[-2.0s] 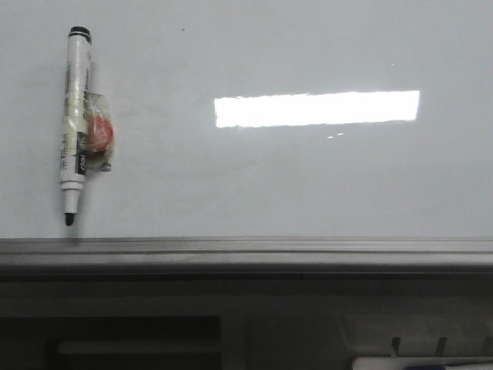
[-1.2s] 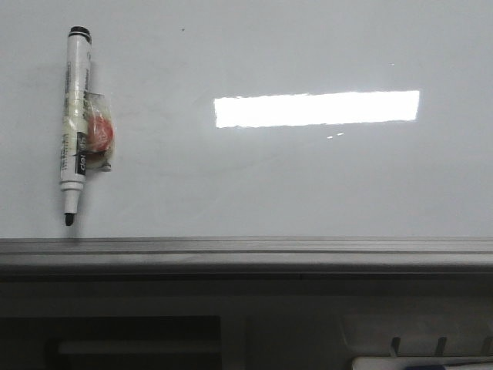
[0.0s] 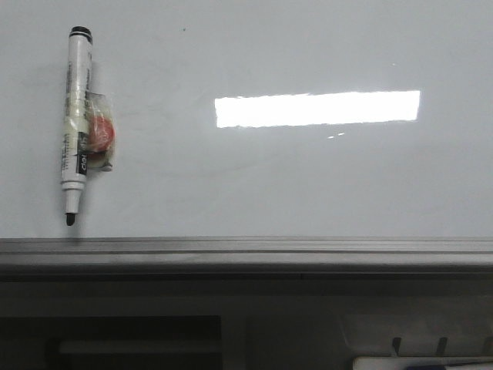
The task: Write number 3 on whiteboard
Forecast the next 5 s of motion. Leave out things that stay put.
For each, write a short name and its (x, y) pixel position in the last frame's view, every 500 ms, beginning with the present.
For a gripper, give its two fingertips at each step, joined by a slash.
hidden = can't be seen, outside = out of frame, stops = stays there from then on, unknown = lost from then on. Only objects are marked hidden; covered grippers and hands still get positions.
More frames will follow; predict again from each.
white marker with taped red magnet: (80, 125) (80, 125) (80, 125) (80, 125) (80, 125) (80, 125) (80, 125) (83, 125) (114, 136) (150, 158) (185, 182)
left gripper: outside outside outside outside outside (22, 131)/(0, 123) (83, 163)/(55, 153) (102, 175)/(77, 167) (115, 197)/(88, 187) (138, 219)/(116, 198) (164, 241)/(148, 207)

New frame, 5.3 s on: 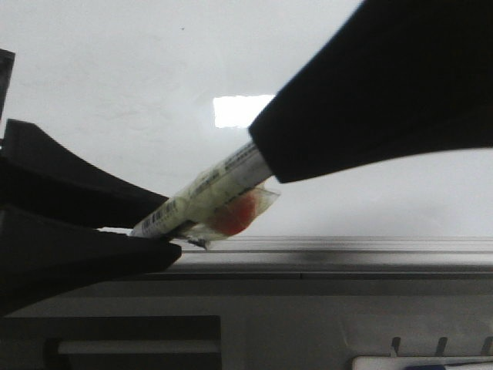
white marker with taped red magnet: (206, 197) (206, 197) (204, 181) (201, 155) (221, 68) (249, 2) (254, 1) (272, 0) (317, 29) (320, 53) (268, 127)
left gripper: (179, 254)/(166, 212) (179, 254)/(166, 212) (173, 230)/(151, 172) (164, 189)/(125, 106) (130, 138)/(95, 71) (101, 98)/(80, 61) (98, 93)/(82, 64) stops
right gripper: (267, 156)/(263, 140) (227, 181)/(229, 163) (208, 170)/(213, 154) (203, 136)/(209, 123) (230, 55)/(231, 50) (263, 0)/(260, 0) (270, 0)/(265, 0) (289, 0)/(283, 0) (337, 4)/(330, 0) (327, 29)/(321, 17) (267, 107)/(264, 93)

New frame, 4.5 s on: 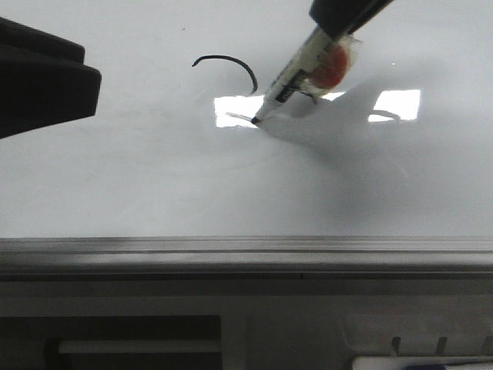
white marker with taped red magnet: (320, 53) (268, 127) (255, 103) (240, 84) (218, 85) (215, 83) (177, 84) (115, 89) (81, 96) (87, 109) (93, 120)
left gripper: (98, 92)/(82, 64) (98, 92)/(82, 64) (109, 116)/(85, 57) (137, 141)/(106, 60) (218, 164)/(180, 93) (220, 150)/(181, 101) (190, 144)/(154, 115) (139, 142)/(110, 133) (111, 144)/(87, 147) (117, 152)/(95, 158) (122, 156)/(86, 165)
right gripper: (327, 29)/(321, 17) (267, 107)/(264, 93) (258, 78)/(254, 64) (244, 55)/(239, 40) (220, 53)/(214, 38) (219, 49)/(212, 35) outside outside outside outside outside

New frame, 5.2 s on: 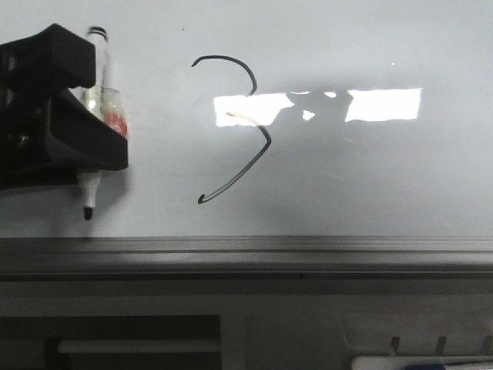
left gripper: (126, 153)/(79, 165) (123, 117)/(68, 141) outside outside outside outside outside outside outside outside outside

